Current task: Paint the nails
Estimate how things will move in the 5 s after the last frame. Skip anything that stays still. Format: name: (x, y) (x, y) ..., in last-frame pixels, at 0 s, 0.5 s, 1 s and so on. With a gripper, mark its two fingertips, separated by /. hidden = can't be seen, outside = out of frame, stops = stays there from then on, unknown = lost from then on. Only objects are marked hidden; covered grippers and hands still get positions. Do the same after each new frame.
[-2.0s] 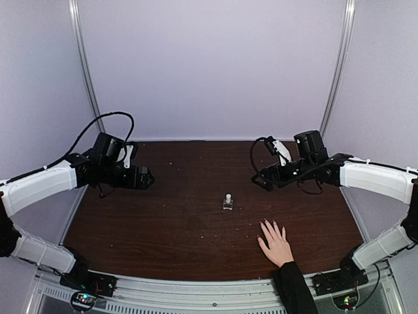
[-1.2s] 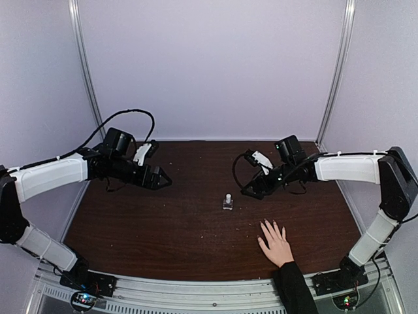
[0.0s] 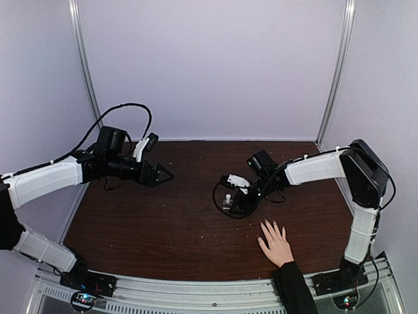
nail polish bottle with white cap: (228, 202) (228, 202) (227, 198) (220, 187) (216, 195) (216, 199) (216, 200) (215, 196) (214, 189) (212, 177) (212, 168)
robot's left gripper: (159, 173)/(173, 177) (159, 174)/(173, 178) (160, 174)/(173, 178) (178, 177)/(183, 190) (197, 183)/(198, 197) (212, 186)/(213, 195) (219, 189)/(220, 196) (219, 192)/(220, 195) (217, 182)/(217, 185) (212, 163)/(213, 166) (211, 152)/(212, 155)
robot's right gripper: (230, 212)/(234, 202) (228, 212)/(231, 204) (227, 207)/(228, 203) (220, 195)/(220, 191) (217, 206)/(217, 201) (217, 211)/(217, 206) (217, 211)/(217, 206) (217, 210)/(217, 206) (224, 201)/(226, 178) (225, 177)/(231, 152) (218, 177)/(218, 156)

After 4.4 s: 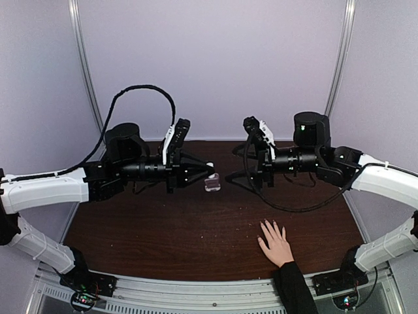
nail polish bottle with white cap: (212, 179) (212, 170) (213, 161) (214, 159) (215, 163) (218, 168) (217, 176) (213, 182) (212, 181) (212, 171) (215, 153)
robot's left gripper: (213, 166)/(213, 169) (211, 153)/(212, 156) (211, 146)/(212, 148) (212, 146)/(213, 148) (212, 150)/(214, 156) (200, 159)/(198, 182) (208, 165)/(202, 185) (211, 165)/(206, 179) (212, 168)/(209, 174) (212, 158)/(212, 163) (214, 140)/(216, 143)
robot's right gripper: (226, 178)/(232, 152) (219, 178)/(219, 156) (213, 175)/(213, 164) (212, 172)/(211, 164) (212, 175)/(212, 170) (219, 183)/(218, 178) (220, 192)/(216, 187) (216, 197)/(212, 192) (213, 195)/(210, 190) (212, 185)/(210, 179) (215, 163)/(217, 158)

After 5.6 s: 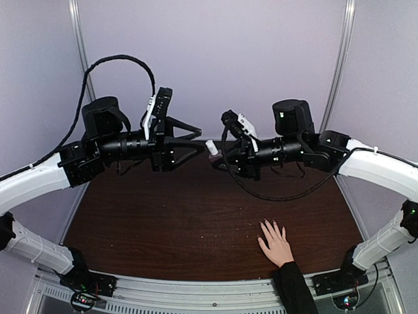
nail polish bottle with white cap: (214, 153) (214, 162) (212, 162) (213, 151) (214, 145) (213, 150) (216, 154) (217, 156) (217, 158) (217, 158) (216, 162)
robot's left gripper: (201, 133)/(204, 148) (211, 145)/(208, 158) (215, 152)/(214, 156) (215, 141)/(216, 144) (207, 135)/(219, 143) (185, 128)/(200, 144) (206, 143)/(203, 170) (214, 140)/(209, 167) (218, 140)/(211, 164) (219, 145)/(211, 167) (219, 150)/(213, 163)
robot's right gripper: (213, 166)/(215, 160) (214, 176)/(212, 171) (212, 176)/(209, 171) (211, 161)/(212, 156) (213, 154)/(216, 149) (213, 162)/(214, 157) (216, 170)/(214, 164) (217, 172)/(214, 167) (218, 174)/(214, 169) (218, 174)/(214, 169) (216, 178)/(212, 173)

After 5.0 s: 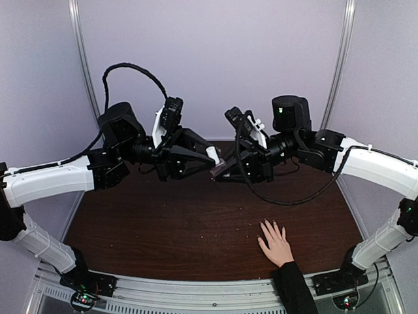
nail polish bottle with white cap: (216, 162) (217, 163) (220, 139) (220, 139) (221, 143) (217, 157) (215, 162) (214, 162) (215, 148) (217, 149) (215, 157)
robot's left gripper: (220, 151)/(215, 162) (220, 155)/(218, 160) (221, 131)/(223, 134) (217, 131)/(221, 133) (202, 128)/(214, 137) (212, 139)/(210, 156) (215, 144)/(212, 156) (216, 147)/(215, 151) (215, 134)/(216, 137) (207, 131)/(216, 140) (207, 138)/(205, 157)
robot's right gripper: (216, 178)/(212, 174) (215, 180)/(212, 175) (216, 153)/(217, 148) (217, 149)/(221, 145) (219, 152)/(222, 148) (215, 172)/(214, 166) (214, 176)/(212, 171) (213, 176)/(211, 171) (212, 161)/(213, 156) (215, 161)/(217, 157) (213, 170)/(213, 165)

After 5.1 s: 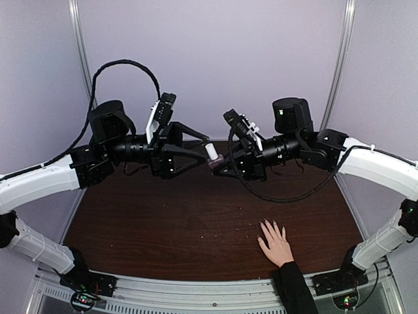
nail polish bottle with white cap: (214, 158) (214, 160) (213, 159) (216, 151) (219, 143) (215, 152) (216, 160) (215, 163) (215, 157) (217, 145) (217, 145)
robot's left gripper: (208, 140)/(205, 158) (216, 145)/(212, 157) (213, 145)/(211, 149) (212, 135)/(213, 137) (210, 131)/(217, 135) (200, 126)/(204, 138) (208, 139)/(203, 154) (215, 148)/(211, 158) (215, 147)/(214, 151) (215, 131)/(217, 134) (206, 130)/(212, 140)
robot's right gripper: (214, 172)/(213, 167) (215, 175)/(212, 171) (214, 175)/(211, 171) (213, 160)/(214, 156) (219, 152)/(222, 148) (215, 162)/(216, 158) (218, 175)/(216, 170) (215, 179)/(212, 174) (213, 173)/(212, 169) (215, 154)/(217, 150) (217, 156)/(219, 151)

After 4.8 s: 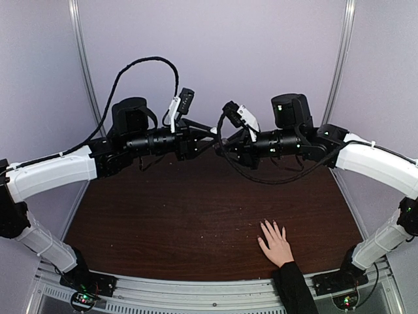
nail polish bottle with white cap: (218, 139) (216, 151) (217, 163) (217, 168) (217, 163) (222, 151) (227, 141) (228, 142) (223, 153) (218, 163) (216, 166)
robot's left gripper: (212, 131)/(219, 138) (203, 133)/(204, 147) (210, 144)/(205, 160) (220, 157)/(216, 167) (219, 153)/(218, 158) (221, 136)/(223, 139) (223, 132)/(226, 133) (201, 123)/(210, 129) (206, 136)/(206, 152) (213, 145)/(206, 163) (218, 155)/(213, 164)
robot's right gripper: (217, 152)/(220, 148) (215, 165)/(216, 160) (218, 178)/(216, 174) (218, 183)/(215, 178) (217, 178)/(215, 174) (219, 158)/(221, 154) (224, 152)/(228, 148) (227, 152)/(231, 147) (222, 168)/(222, 163) (219, 178)/(216, 174) (217, 181)/(214, 177)

